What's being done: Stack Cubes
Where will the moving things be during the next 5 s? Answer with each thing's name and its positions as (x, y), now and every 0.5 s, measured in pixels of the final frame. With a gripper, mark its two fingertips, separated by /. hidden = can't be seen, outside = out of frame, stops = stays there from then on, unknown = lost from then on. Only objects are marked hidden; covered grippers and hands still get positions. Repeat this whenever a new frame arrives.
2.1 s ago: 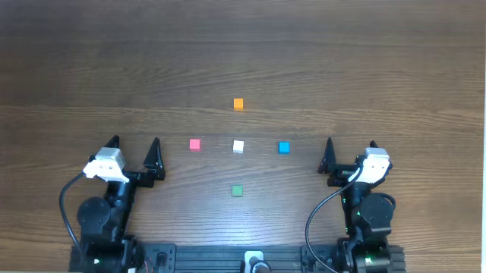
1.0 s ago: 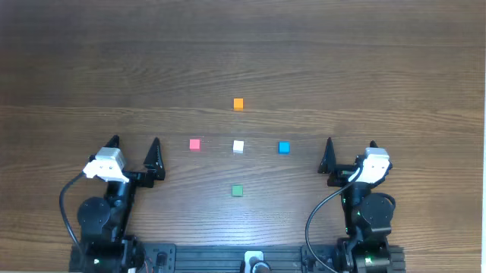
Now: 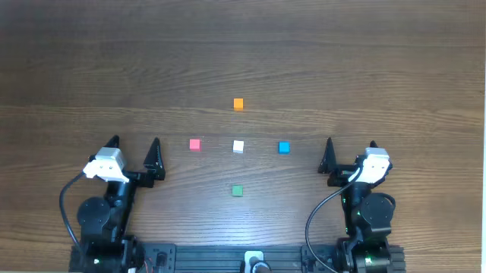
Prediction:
robot's left gripper: (120, 137)/(158, 138) (119, 137)/(156, 138) (143, 124)/(179, 125) (182, 133)/(215, 131) (182, 144)/(210, 141) (191, 143)/(205, 142) (193, 144)/(200, 143) (232, 127)/(239, 126) (238, 136)/(245, 136) stops

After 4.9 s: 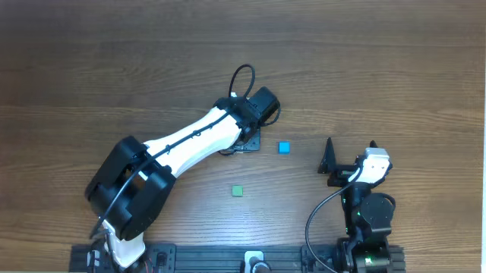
robot's left gripper: (237, 140)/(244, 140) (236, 140)/(246, 140) (231, 131)/(258, 130) (228, 101)/(253, 99) (232, 103)/(251, 101) (237, 104)/(245, 104) (236, 104)/(242, 103) (240, 123)/(248, 123) (236, 137)/(243, 136) stops

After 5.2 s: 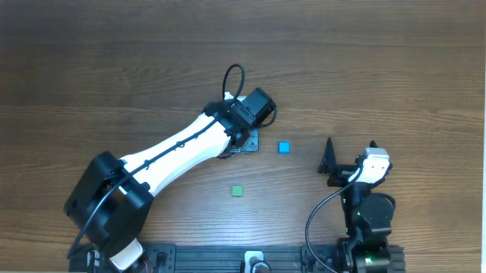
robot's left gripper: (238, 139)/(245, 139) (237, 139)/(245, 139) (236, 140)/(247, 139) (216, 125)/(251, 119) (103, 97)/(141, 80) (98, 128)/(140, 125) (123, 136)/(161, 139) stops
robot's right gripper: (333, 139)/(373, 141) (333, 138)/(373, 141) (333, 139)/(373, 141) (333, 139)/(373, 141) (333, 138)/(373, 141) (334, 138)/(373, 141) (334, 138)/(373, 141) (333, 138)/(373, 141) (318, 138)/(353, 134) (296, 146)/(328, 141) (241, 167)/(276, 161)

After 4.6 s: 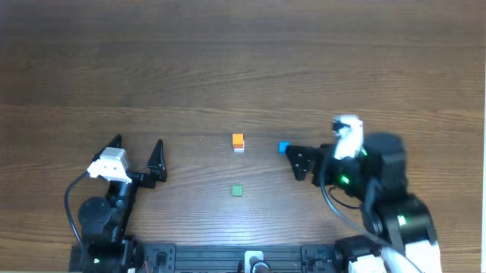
robot's right gripper: (288, 148)/(320, 146) (234, 173)/(270, 167) (221, 196)/(257, 193) (227, 190)/(258, 190) (230, 189)/(252, 188) (234, 189)/(246, 189) (237, 189)/(242, 189) (240, 150)/(245, 150) (240, 132)/(244, 132) (238, 132)/(243, 132) (237, 135)/(241, 135)

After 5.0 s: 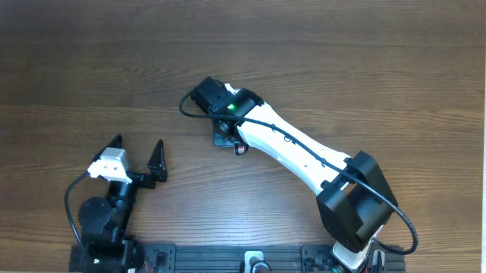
robot's right gripper: (237, 135)/(241, 135) (229, 135)/(248, 134) (251, 125)/(291, 127) (274, 147)/(308, 149) (271, 146)/(301, 146) (276, 146)/(294, 146) (279, 146)/(291, 146) (282, 149)/(289, 149) (282, 136)/(287, 136) (245, 126)/(250, 126) (238, 133)/(243, 133)

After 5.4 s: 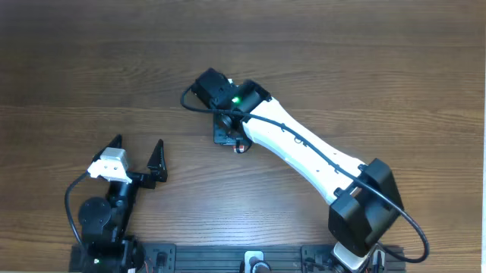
robot's right gripper: (235, 135)/(240, 135) (235, 137)/(240, 137) (231, 137)/(244, 137) (219, 135)/(256, 133) (290, 75)/(331, 80) (338, 110)/(382, 115) (349, 132)/(391, 139) (342, 141)/(383, 146) stops

